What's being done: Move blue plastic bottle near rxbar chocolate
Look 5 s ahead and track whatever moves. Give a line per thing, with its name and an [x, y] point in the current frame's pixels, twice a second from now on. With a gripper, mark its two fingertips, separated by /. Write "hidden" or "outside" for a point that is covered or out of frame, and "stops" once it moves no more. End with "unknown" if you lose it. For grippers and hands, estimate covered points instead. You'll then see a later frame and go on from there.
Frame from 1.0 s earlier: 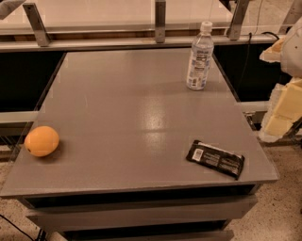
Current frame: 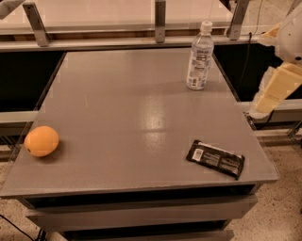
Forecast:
clear plastic bottle with blue label: [200, 59] [200, 59] [200, 59] [200, 59] [200, 59] [200, 59] [198, 59] [196, 60] [199, 60] [203, 68] [196, 81]
robot gripper: [255, 114]/[259, 40] [244, 87]/[256, 24] [237, 68]/[255, 16] [224, 62]/[243, 20] [212, 64]/[225, 26] [199, 70]/[211, 34] [193, 69]/[203, 39] [189, 65]/[198, 43] [192, 64]/[201, 43] [197, 76]/[206, 50] [191, 91]/[197, 62]

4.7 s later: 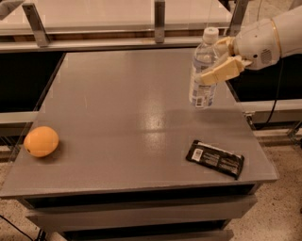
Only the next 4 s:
clear plastic bottle with blue label: [205, 71] [192, 86] [180, 101] [171, 111] [168, 112] stops
robot gripper: [198, 80]/[208, 52] [187, 96]/[192, 67] [177, 113]/[176, 82] [169, 124]/[165, 92] [168, 125]/[163, 94] [179, 135]/[155, 92] [193, 139]/[159, 84] [207, 135]/[173, 73] [221, 124]/[196, 61]

